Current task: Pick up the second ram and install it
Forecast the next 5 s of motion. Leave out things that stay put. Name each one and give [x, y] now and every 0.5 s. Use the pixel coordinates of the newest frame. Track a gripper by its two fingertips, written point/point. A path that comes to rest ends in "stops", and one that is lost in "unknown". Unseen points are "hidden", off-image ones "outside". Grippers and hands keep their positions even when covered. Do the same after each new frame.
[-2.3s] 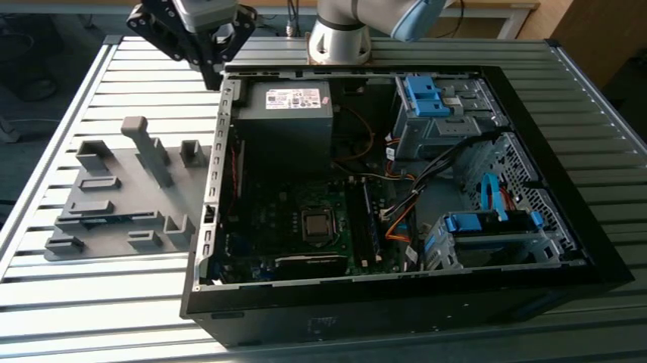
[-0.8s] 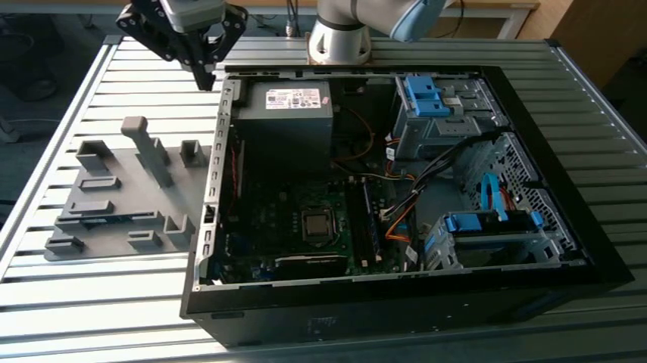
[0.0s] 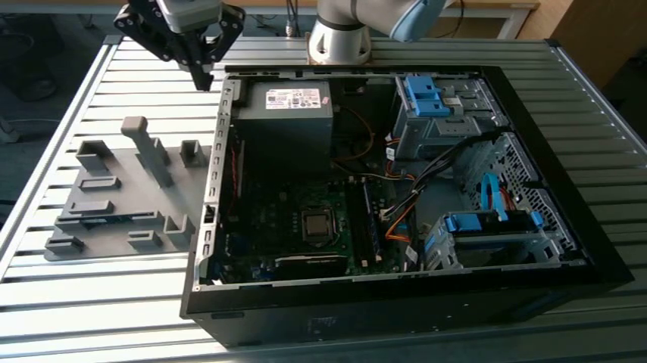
gripper: [207, 88]/[206, 88] [206, 88]/[205, 88] [204, 89]/[204, 88] [203, 89]/[203, 89] [202, 89]/[201, 89] [201, 89]/[200, 89] [198, 89]/[198, 89] [198, 90]/[197, 90] [196, 92]/[195, 92] stops

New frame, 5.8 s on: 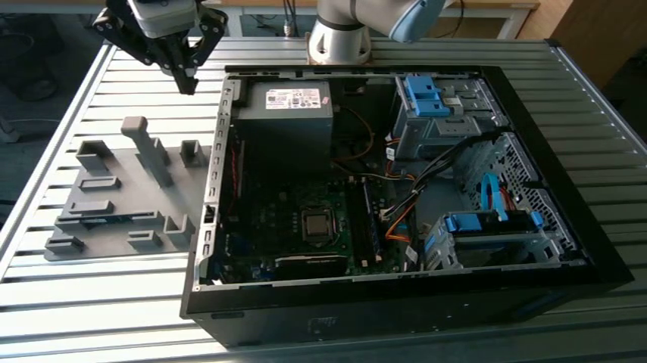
gripper: [191, 92]/[191, 92] [191, 92]/[190, 92] [191, 92]/[190, 92] [189, 93]/[188, 93] [186, 94]/[186, 94] [184, 96]/[184, 96] [184, 96]/[183, 96] [183, 96]/[183, 96] [182, 96]/[182, 96] [176, 96]/[175, 96] [166, 97]/[165, 97]

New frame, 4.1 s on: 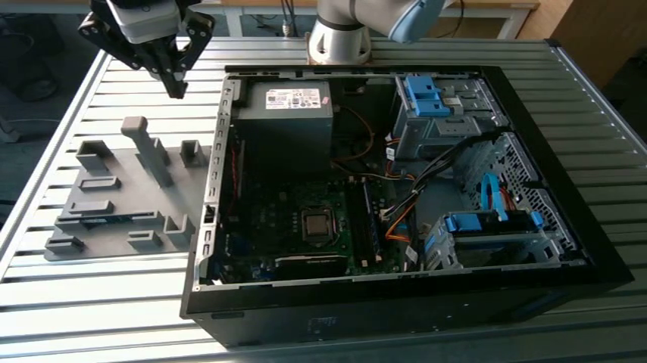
gripper: [182, 96]/[181, 96] [174, 96]/[173, 96] [164, 97]/[163, 97] [157, 98]/[156, 98] [153, 100]/[153, 100] [151, 102]/[150, 102] [145, 103]/[145, 103] [135, 106]/[134, 105] [122, 107]/[122, 107] [103, 107]/[103, 107] [87, 108]/[87, 108]

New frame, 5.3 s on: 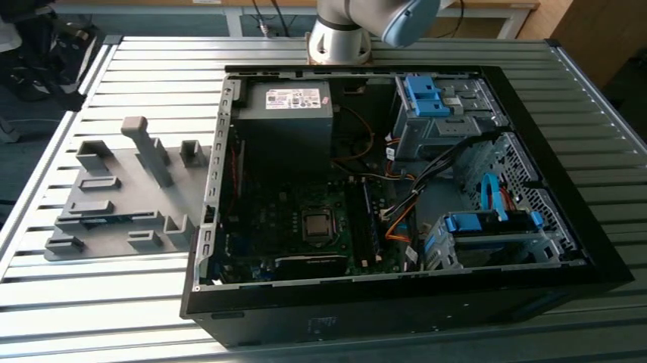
gripper: [80, 108]/[79, 108] [68, 108]/[68, 108] [59, 109]/[59, 109] [51, 109]/[50, 109] [44, 110]/[43, 110] stops

